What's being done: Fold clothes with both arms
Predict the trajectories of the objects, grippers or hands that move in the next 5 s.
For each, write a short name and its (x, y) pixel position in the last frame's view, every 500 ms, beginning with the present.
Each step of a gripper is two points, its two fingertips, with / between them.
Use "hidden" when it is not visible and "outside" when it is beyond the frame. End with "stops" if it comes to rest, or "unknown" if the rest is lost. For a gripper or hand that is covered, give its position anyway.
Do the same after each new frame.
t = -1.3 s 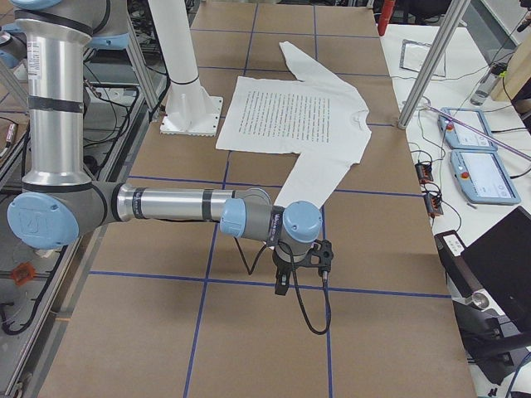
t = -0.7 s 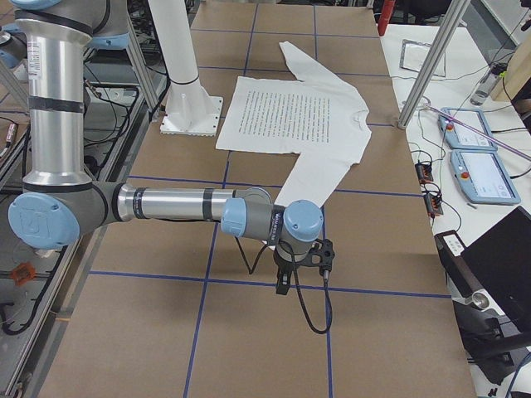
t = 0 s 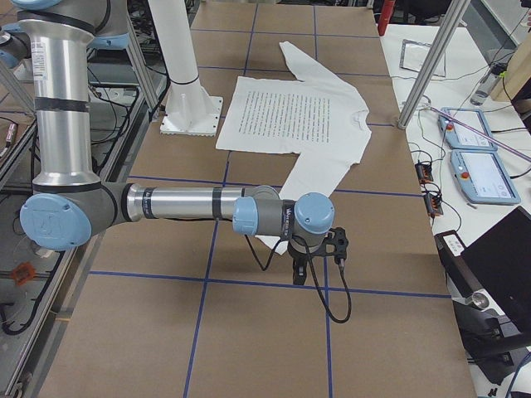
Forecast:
white printed long-sleeve shirt: (300, 129) (300, 129) (300, 129) (300, 129) (300, 129) (300, 128) (300, 127) (300, 126) (300, 120) (300, 114) (299, 112)
robot's right gripper: (297, 248)/(296, 277) (297, 248)/(298, 276) (290, 232)/(293, 256) (286, 230)/(288, 253) (280, 236)/(281, 257) (280, 239)/(281, 252) (282, 227)/(282, 228) (289, 184)/(289, 184) (317, 113)/(317, 114) (336, 56)/(336, 56) (329, 51)/(328, 52)

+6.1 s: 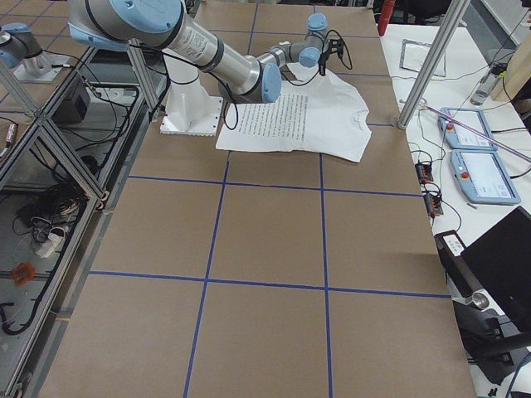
robot's left gripper: outside outside outside outside/(300, 5) (288, 19)/(291, 24) (277, 34)/(278, 41) (277, 37)/(277, 44) (282, 37)/(282, 44) stops
robot's right gripper: (323, 75)/(323, 75) (326, 60)/(327, 66) (326, 48)/(327, 63) (324, 58)/(324, 72) (321, 85)/(323, 99) (314, 109)/(318, 124) (310, 113)/(314, 129) stops

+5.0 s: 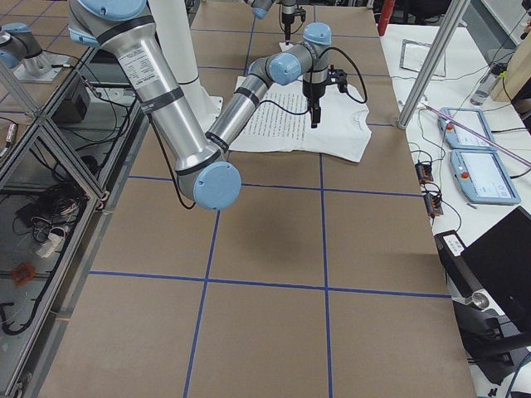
robot's left gripper: (286, 39)/(286, 45) (286, 40)/(286, 45) (286, 41)/(286, 45) (285, 41)/(286, 45) (286, 43)/(286, 44) (287, 43)/(287, 43) (295, 36)/(295, 36) (315, 27)/(315, 27) (318, 25)/(318, 25) (321, 52)/(322, 52) (333, 78)/(333, 78)
robot's right gripper: (310, 111)/(314, 128) (310, 111)/(314, 127) (310, 110)/(314, 127) (310, 110)/(314, 126) (310, 110)/(314, 127) (311, 110)/(314, 127) (311, 112)/(314, 129) (303, 127)/(305, 145) (294, 149)/(296, 168) (294, 152)/(295, 171) (295, 154)/(296, 173)

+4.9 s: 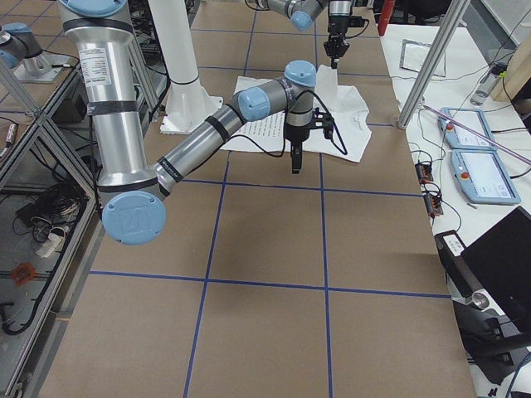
robot's left gripper: (332, 69)/(332, 69) (321, 99)/(321, 99) (307, 116)/(307, 116) (304, 128)/(307, 129) (301, 119)/(312, 122) (290, 90)/(296, 95) (278, 65)/(279, 71) (272, 56)/(272, 63) stops
robot's right gripper: (294, 153)/(296, 173) (295, 156)/(296, 175) (295, 156)/(296, 175) (296, 155)/(297, 174) (300, 152)/(301, 171) (292, 141)/(292, 160) (267, 133)/(265, 151) (242, 132)/(238, 147) (226, 130)/(221, 144) (223, 135)/(218, 147) (222, 139)/(217, 150)

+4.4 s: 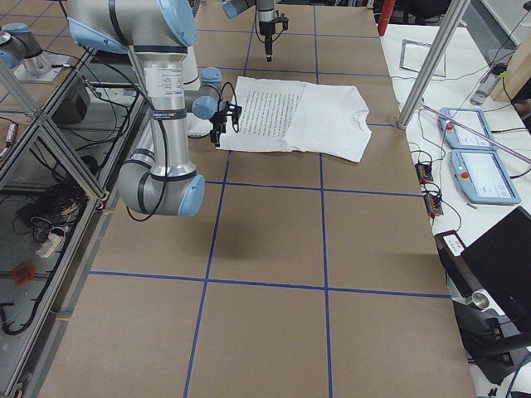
robot's left gripper: (270, 56)/(269, 62) (270, 56)/(269, 62) (270, 56)/(269, 62) (270, 56)/(269, 62) (270, 56)/(269, 62) (270, 56)/(269, 63) (257, 64)/(259, 71) (244, 72)/(245, 81) (241, 76)/(242, 84) stops
robot's right gripper: (224, 134)/(218, 147) (223, 139)/(217, 150) (222, 141)/(218, 150) (222, 144)/(219, 152) (222, 144)/(219, 149) (222, 144)/(221, 144) (224, 135)/(224, 136) (227, 133)/(227, 134) stops

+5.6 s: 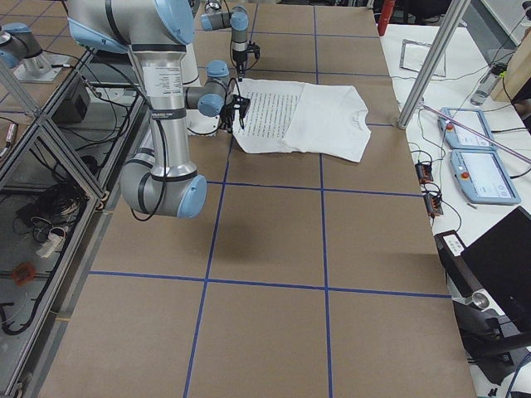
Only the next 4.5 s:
white printed long-sleeve shirt: (299, 118) (298, 116) (296, 115) (295, 114) (294, 115) (294, 116) (295, 117) (303, 118) (308, 119) (311, 120)
robot's left gripper: (239, 80)/(240, 82) (236, 79)/(236, 79) (235, 69)/(235, 69) (230, 62)/(230, 62) (218, 60)/(218, 60) (228, 55)/(228, 56) (259, 47)/(259, 47) (289, 54)/(289, 54) (316, 63)/(316, 63) (328, 74)/(329, 74)
robot's right gripper: (231, 132)/(231, 133) (238, 133)/(237, 133) (236, 125)/(236, 125) (217, 120)/(217, 121) (203, 119)/(203, 120) (227, 111)/(227, 112) (266, 107)/(266, 108) (301, 113)/(301, 114) (328, 120)/(327, 121) (343, 134)/(343, 135)

